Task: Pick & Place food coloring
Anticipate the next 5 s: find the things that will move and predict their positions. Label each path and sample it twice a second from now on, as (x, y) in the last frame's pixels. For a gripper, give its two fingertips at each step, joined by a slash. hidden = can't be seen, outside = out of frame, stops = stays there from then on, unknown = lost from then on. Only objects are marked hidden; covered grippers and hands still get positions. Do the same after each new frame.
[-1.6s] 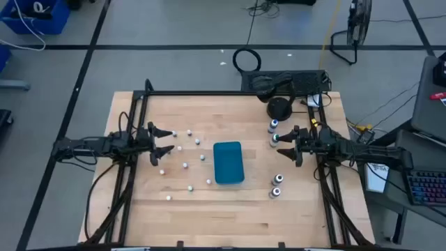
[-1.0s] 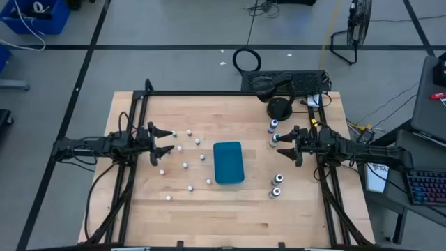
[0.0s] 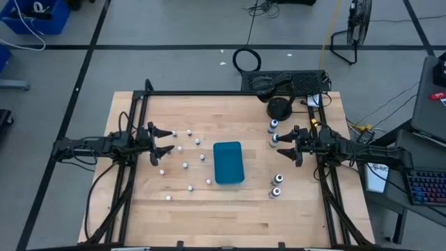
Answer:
robot's right gripper: (275, 152)/(275, 142) (275, 152)/(275, 142) (275, 152)/(275, 142) (275, 152)/(275, 142) (275, 152)/(275, 141) (277, 148)/(276, 137) (279, 135)/(280, 126) (280, 123)/(285, 115) (275, 118)/(284, 109) (272, 127)/(280, 118) (271, 129)/(279, 121)

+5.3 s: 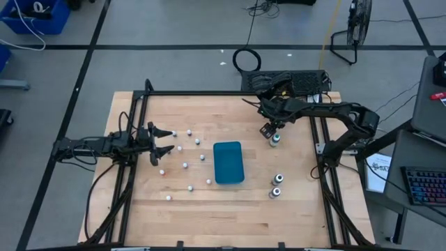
blue food coloring bottle: hidden hidden (242, 135) hidden hidden hidden hidden (235, 145) stops
robot's right gripper: (270, 128)/(277, 122) (267, 127)/(270, 123) (243, 135)/(245, 130) (239, 149)/(240, 143) (235, 152)/(236, 147) (236, 153)/(236, 148) (236, 148)/(236, 143) (234, 150)/(236, 138) (264, 132)/(271, 122) (276, 139)/(283, 129) (273, 144)/(279, 136)

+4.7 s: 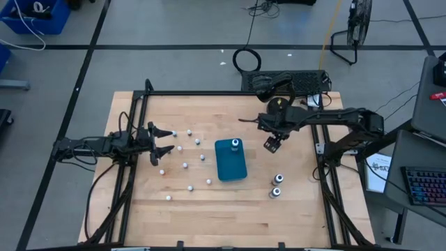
robot's right gripper: (275, 142)/(282, 133) (273, 143)/(280, 135) (273, 140)/(277, 135) (259, 137)/(262, 132) (241, 146)/(242, 140) (239, 158)/(240, 152) (240, 157)/(240, 151) (240, 158)/(242, 146) (265, 162)/(272, 153) (278, 177)/(285, 168) (277, 180)/(285, 172)

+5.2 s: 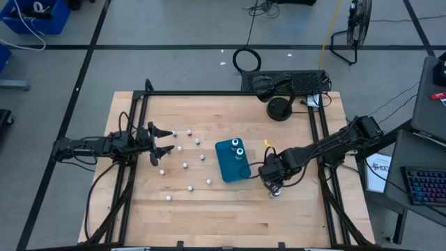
green food coloring bottle: (240, 154) (240, 154) (240, 154) hidden hidden hidden hidden hidden hidden hidden (240, 145)
robot's right gripper: (279, 179)/(285, 172) (270, 171)/(273, 166) (252, 159)/(254, 153) (249, 162)/(249, 155) (249, 160)/(250, 154) (250, 160)/(251, 154) (247, 156)/(248, 151) (246, 154)/(247, 148) (246, 158)/(248, 146) (258, 156)/(263, 146) (271, 185)/(278, 175)

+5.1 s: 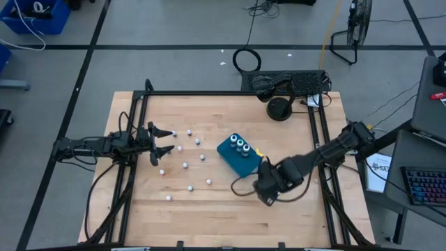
robot's right gripper: (272, 188)/(280, 178) (271, 197)/(278, 188) (272, 196)/(278, 188) (266, 189)/(269, 184) (252, 153)/(254, 148) (252, 156)/(254, 151) (252, 157)/(253, 152) (254, 157)/(255, 152) (253, 151)/(258, 140) (256, 144)/(261, 134) (268, 137)/(274, 128)

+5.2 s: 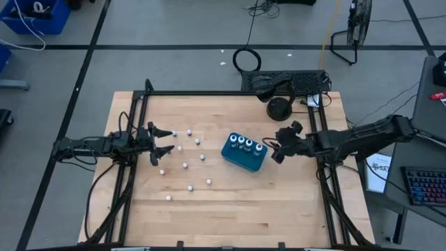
robot's left gripper: (174, 133)/(176, 146) (174, 133)/(176, 146) (174, 133)/(176, 146) (174, 133)/(176, 146) (174, 133)/(176, 146) (171, 125)/(174, 136) (179, 110)/(189, 117) (187, 124)/(194, 131) (184, 125)/(191, 132) (186, 132)/(193, 138) (187, 130)/(193, 136)

